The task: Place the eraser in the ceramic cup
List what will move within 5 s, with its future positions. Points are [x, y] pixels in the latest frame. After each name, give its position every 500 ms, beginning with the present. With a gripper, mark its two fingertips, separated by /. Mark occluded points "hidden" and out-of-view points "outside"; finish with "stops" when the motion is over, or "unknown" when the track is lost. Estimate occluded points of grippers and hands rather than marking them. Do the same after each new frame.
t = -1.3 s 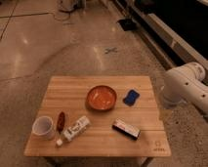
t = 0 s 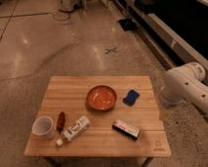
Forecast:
black and white eraser: [126, 129] [126, 129] [126, 129] [126, 129] [126, 129] [126, 129] [126, 129] [126, 129] [126, 126] [124, 121] [122, 116]
robot's right gripper: [159, 119]/[154, 99] [159, 119]/[154, 100] [148, 126]/[144, 106] [128, 128]/[127, 109] [119, 129]/[119, 111] [115, 131]/[117, 114] [115, 130]/[118, 115] [115, 129]/[118, 117] [117, 123]/[117, 122] [116, 118]/[117, 117] [112, 106]/[112, 104]

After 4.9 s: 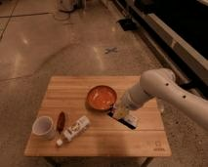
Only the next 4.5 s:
black and white eraser: [123, 117] [119, 113] [115, 109] [89, 104] [67, 105] [50, 107] [38, 112] [28, 116] [24, 118] [26, 120]
robot's right gripper: [113, 107]/[113, 106] [110, 104]/[110, 102] [102, 101]/[102, 100] [76, 99]/[76, 98] [53, 102]/[53, 100] [38, 103]/[38, 101] [26, 110]/[26, 109] [15, 114]/[15, 113] [13, 118]/[13, 111] [19, 126]/[19, 105]

